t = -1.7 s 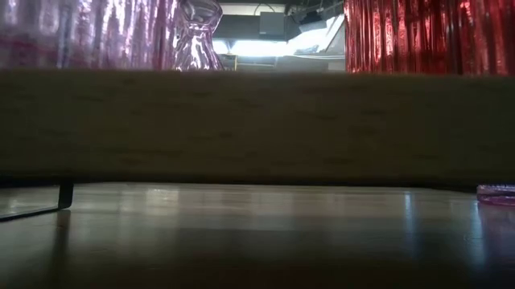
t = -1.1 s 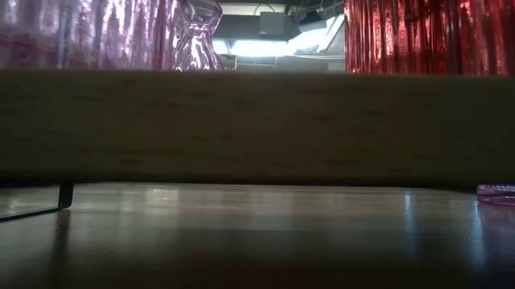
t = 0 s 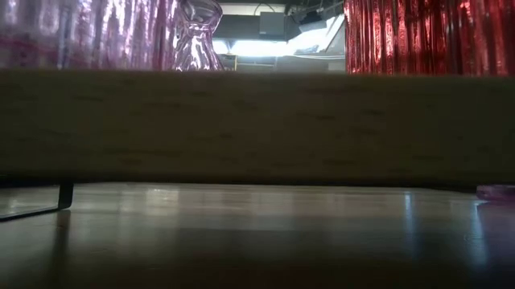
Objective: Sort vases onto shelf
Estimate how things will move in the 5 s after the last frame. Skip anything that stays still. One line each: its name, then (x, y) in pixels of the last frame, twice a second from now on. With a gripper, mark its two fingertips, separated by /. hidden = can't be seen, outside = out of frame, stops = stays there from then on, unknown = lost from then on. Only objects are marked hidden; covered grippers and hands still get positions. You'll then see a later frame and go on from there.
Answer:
purple ribbed glass vase: (507, 134) (509, 135) (511, 136) (493, 136) (476, 135) (442, 122) (343, 58) (289, 14) hidden hidden (198, 1)

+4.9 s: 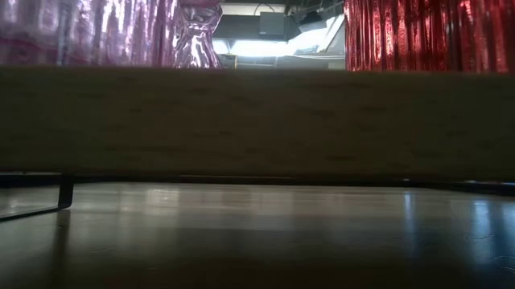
purple ribbed glass vase: (199, 0) (196, 5) (193, 9) (192, 15) (192, 21) (185, 22) (178, 20) (180, 19) (183, 17) (179, 17) (178, 19)

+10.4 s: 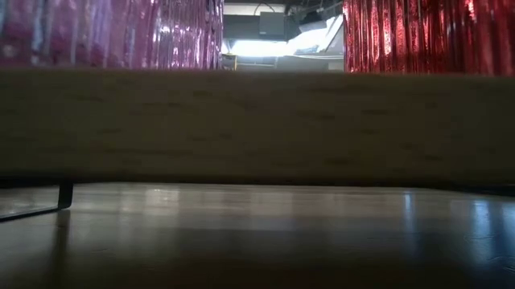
small round red vase: hidden hidden hidden hidden (268, 24) (299, 38) (313, 44) (322, 44) (332, 45) stops
black robot gripper: outside outside outside outside (237, 30)/(279, 20) (260, 52)/(313, 42) (270, 63)/(327, 54) (278, 67)/(336, 58) (286, 71)/(345, 62) stops

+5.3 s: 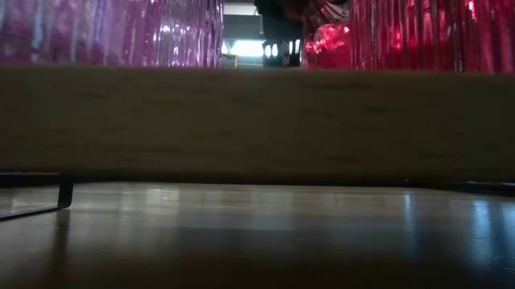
small round red vase: (332, 40) (331, 49) (329, 57) (327, 65) (326, 65) (327, 65) (330, 64) (339, 59) (346, 57) stops
black robot gripper: (286, 70)/(346, 61) (287, 74)/(347, 67) (288, 78)/(347, 72) (287, 83)/(348, 78) (275, 87)/(339, 84) (275, 87)/(335, 84) (287, 80)/(343, 77) (292, 68)/(351, 65) (300, 68)/(357, 65) (283, 40)/(339, 32) outside

